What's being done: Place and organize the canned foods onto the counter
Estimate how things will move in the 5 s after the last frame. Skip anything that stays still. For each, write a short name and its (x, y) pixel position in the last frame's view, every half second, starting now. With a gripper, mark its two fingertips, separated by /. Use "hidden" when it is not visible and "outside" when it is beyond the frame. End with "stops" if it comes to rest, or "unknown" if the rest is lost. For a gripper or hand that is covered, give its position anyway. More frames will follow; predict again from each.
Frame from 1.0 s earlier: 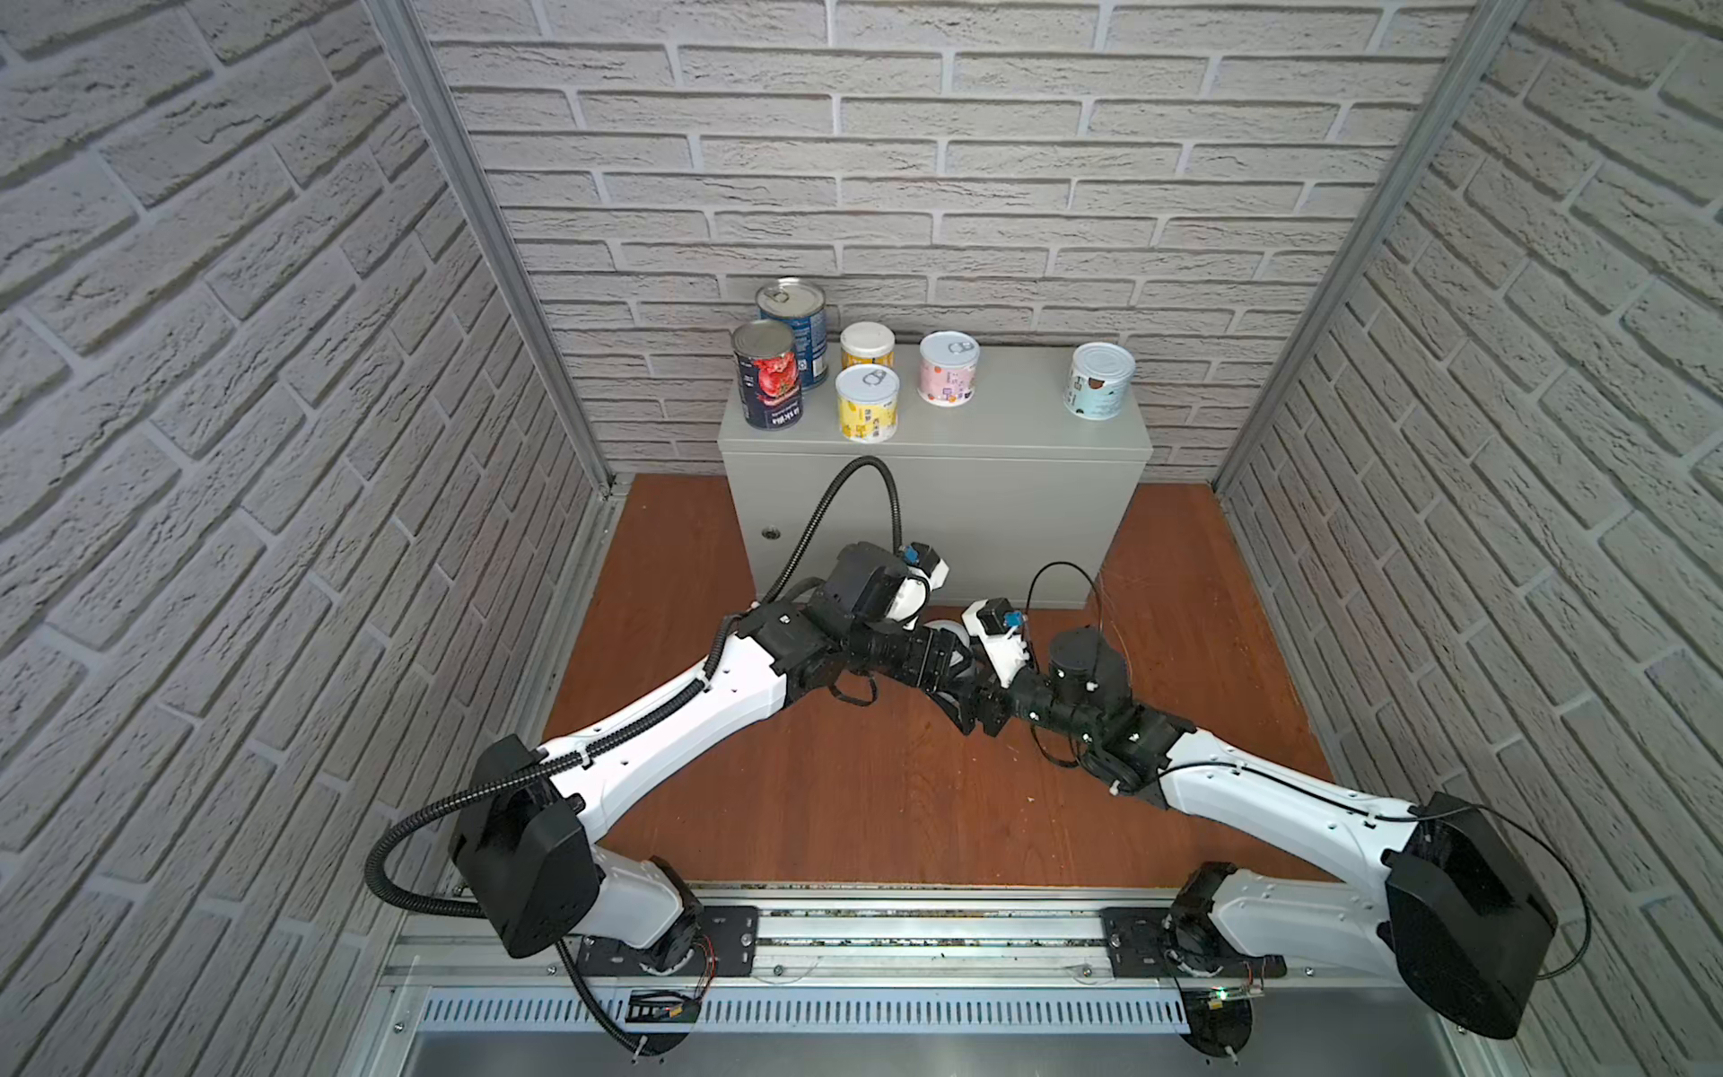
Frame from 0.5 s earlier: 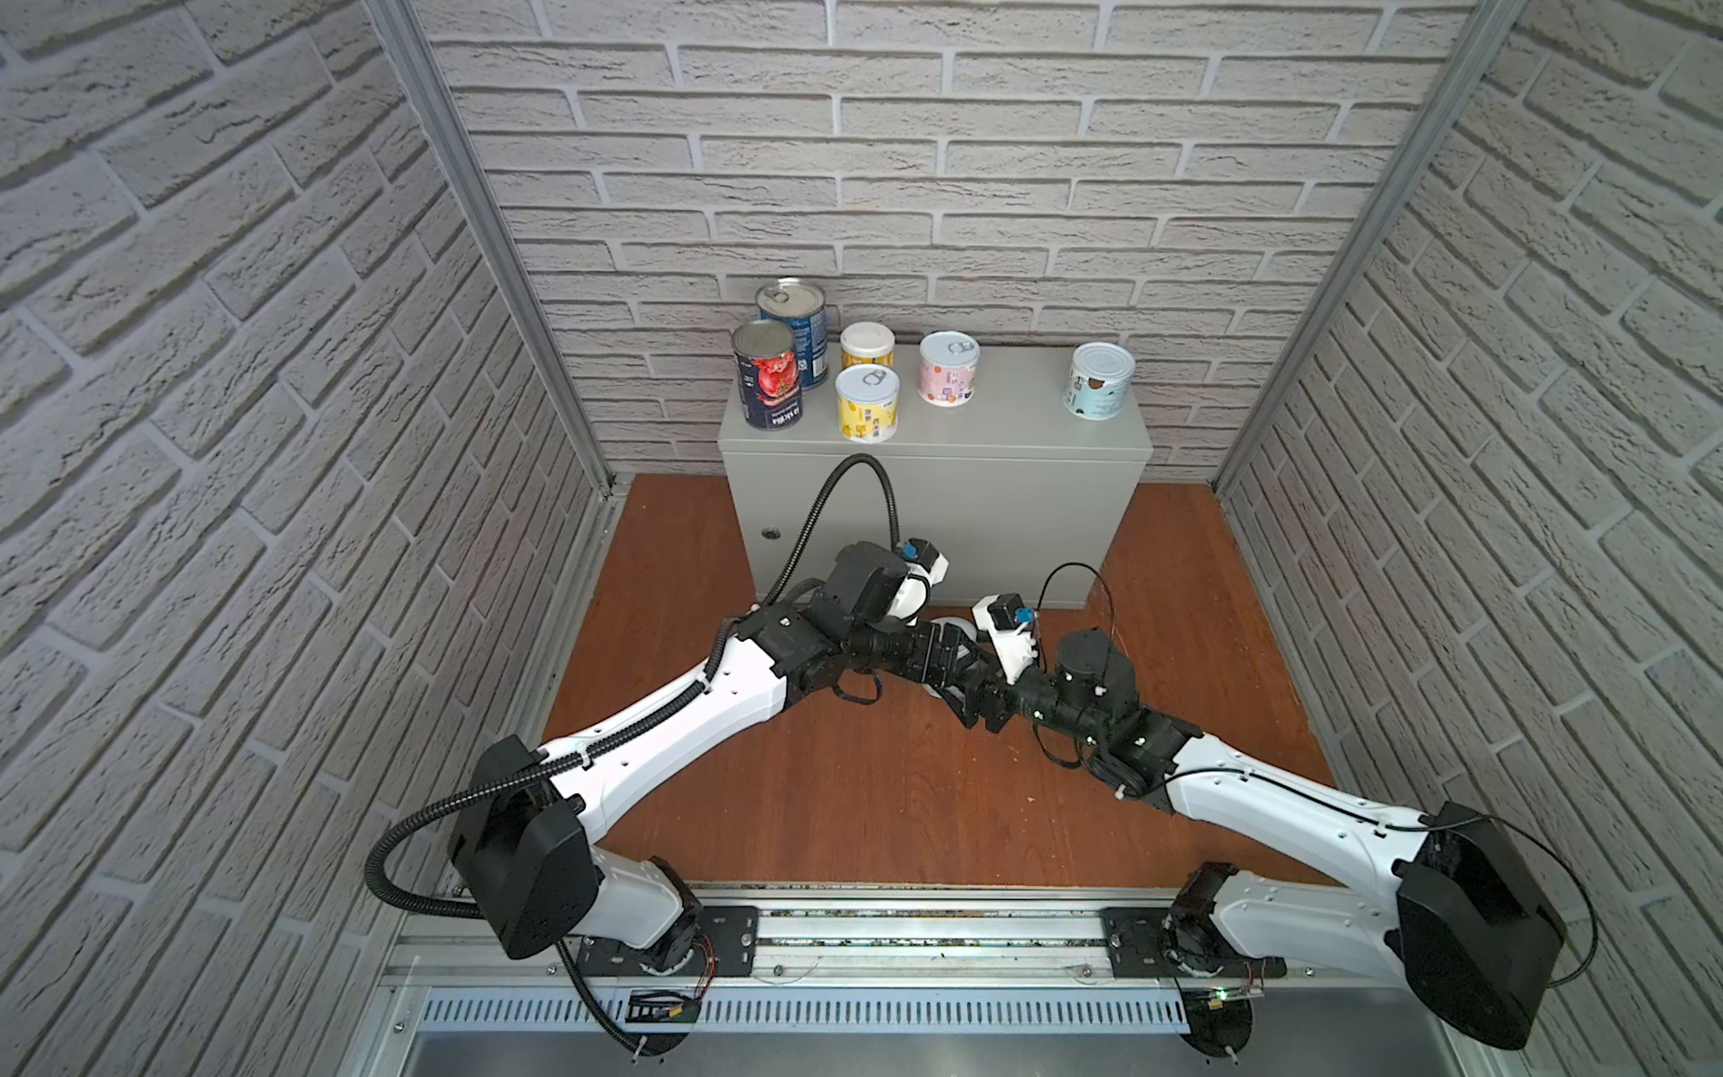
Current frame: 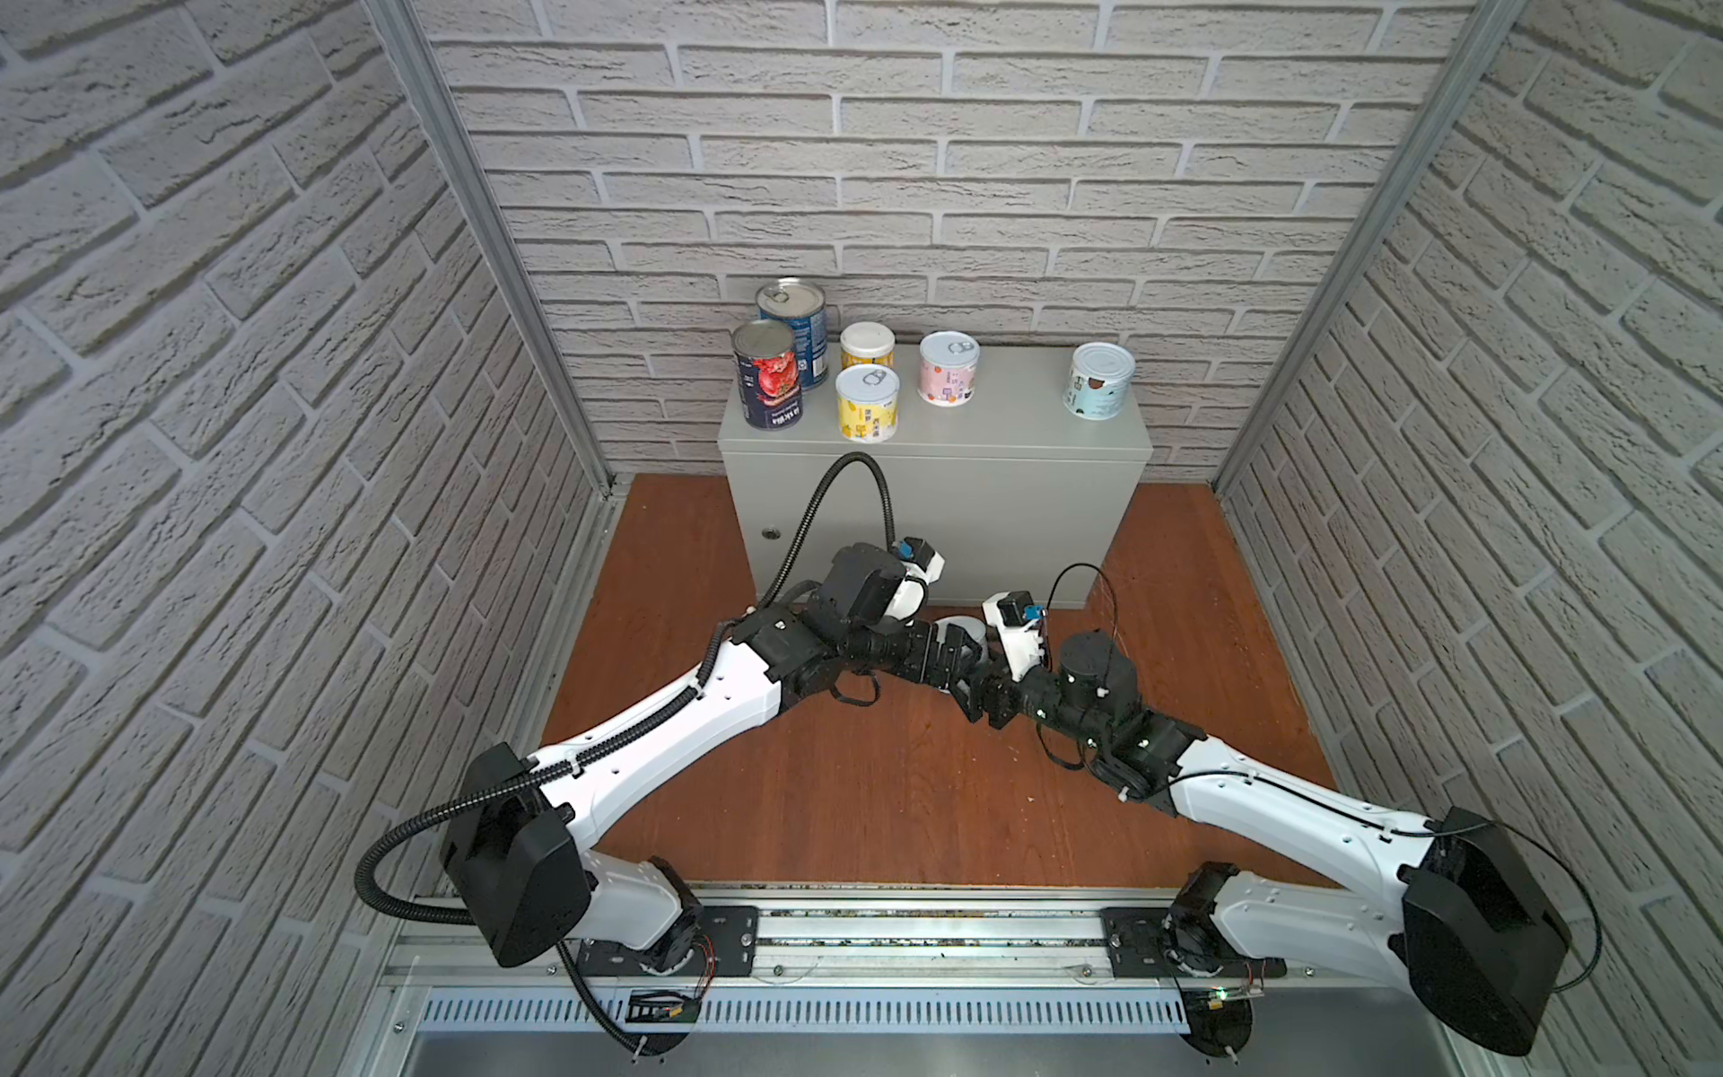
light blue can: (959, 649) (977, 651) (1008, 644) (1026, 578) (1022, 491) (1004, 423) (1008, 407) stops
robot's left gripper: (921, 637)/(981, 657) (895, 632)/(959, 650) (869, 616)/(935, 626) (857, 622)/(922, 628) (857, 632)/(920, 636) (838, 637)/(900, 638) (828, 639)/(891, 638) (814, 640)/(878, 638) (741, 624)/(810, 617) (639, 632)/(707, 616) (629, 627)/(697, 618)
robot's right gripper: (936, 666)/(972, 640) (950, 666)/(990, 644) (981, 652)/(1024, 632) (1013, 614)/(1060, 594) (994, 495)/(1046, 473) (970, 422)/(1023, 408) (990, 400)/(1049, 394) (978, 413)/(1047, 398) (1025, 508)/(1094, 490) (1089, 633)/(1163, 636) (1128, 608)/(1200, 625)

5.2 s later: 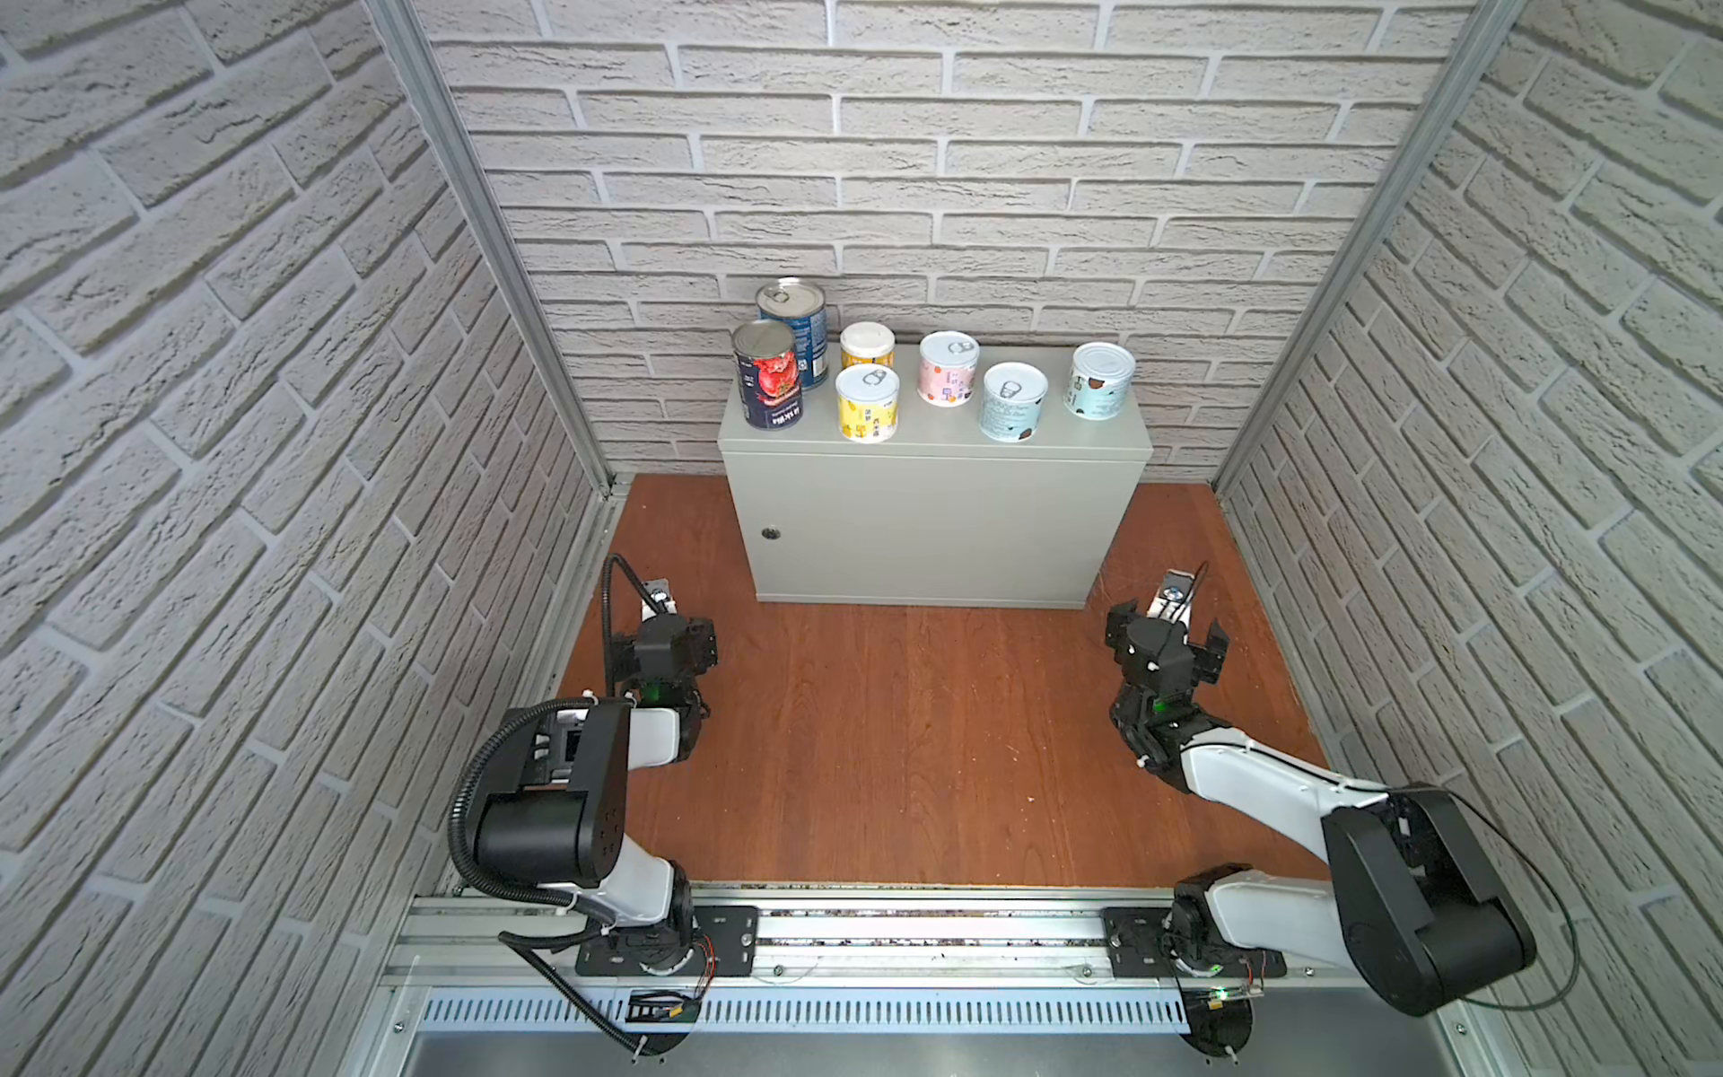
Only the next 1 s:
robot's right gripper: (1138, 602)/(1211, 623) (1131, 619)/(1199, 638) (1091, 629)/(1158, 631)

